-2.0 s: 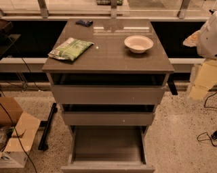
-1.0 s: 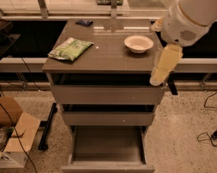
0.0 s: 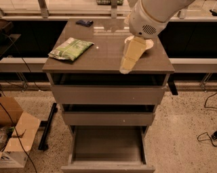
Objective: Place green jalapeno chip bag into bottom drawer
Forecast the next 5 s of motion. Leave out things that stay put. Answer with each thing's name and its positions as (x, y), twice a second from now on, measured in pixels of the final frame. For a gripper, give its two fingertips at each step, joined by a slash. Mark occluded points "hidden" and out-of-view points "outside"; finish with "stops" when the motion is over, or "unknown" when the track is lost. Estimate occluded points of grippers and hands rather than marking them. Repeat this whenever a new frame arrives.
robot gripper: (124, 72)/(124, 59) (105, 66)/(105, 55) (89, 62)/(90, 51) (78, 62)/(80, 51) (71, 63)/(72, 51) (66, 64)/(68, 52) (65, 64)/(67, 51) (67, 63)/(68, 51) (68, 59)/(69, 52) (69, 56)/(70, 53) (72, 55)/(72, 52)

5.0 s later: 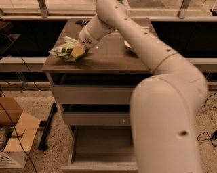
green jalapeno chip bag: (70, 50) (80, 50) (90, 50) (94, 61) (89, 91) (85, 114) (85, 121) (89, 124) (96, 128) (106, 132) (115, 135)
robot gripper: (72, 55)/(72, 52) (83, 55)/(83, 52) (94, 56)/(94, 53) (99, 67)/(100, 63) (93, 97)/(94, 94) (89, 119)/(90, 116) (87, 125)/(88, 122) (90, 127)/(91, 125) (97, 130)/(97, 128) (105, 134)/(106, 132) (115, 138)/(116, 135)

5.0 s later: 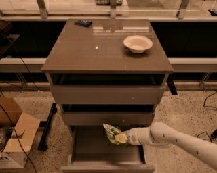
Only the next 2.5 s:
green jalapeno chip bag: (115, 135) (118, 138) (118, 139) (116, 141) (115, 146) (114, 149)
robot gripper: (115, 138)/(116, 135) (118, 141)/(119, 139) (118, 142)/(119, 140) (116, 144)/(117, 142) (114, 148)/(115, 146) (113, 150)/(114, 148)

